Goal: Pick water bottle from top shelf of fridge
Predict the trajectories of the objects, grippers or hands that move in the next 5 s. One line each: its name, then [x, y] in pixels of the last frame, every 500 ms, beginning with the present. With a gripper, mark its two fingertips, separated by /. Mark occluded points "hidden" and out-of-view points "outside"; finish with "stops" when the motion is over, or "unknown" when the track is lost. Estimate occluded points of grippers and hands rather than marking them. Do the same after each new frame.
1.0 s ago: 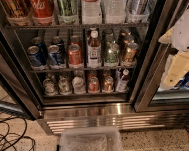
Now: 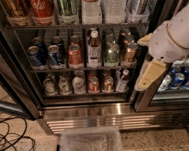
robot gripper with yellow fingers: [138, 42]/[136, 89] [123, 44]/[117, 94] [115, 41]/[102, 92] [114, 34]/[92, 84] [114, 21]/[79, 68] [113, 9]/[67, 53] [110, 7]/[63, 51] [105, 4]/[59, 47] [98, 0]/[56, 38] [96, 0]/[61, 23] [95, 0]/[62, 21]

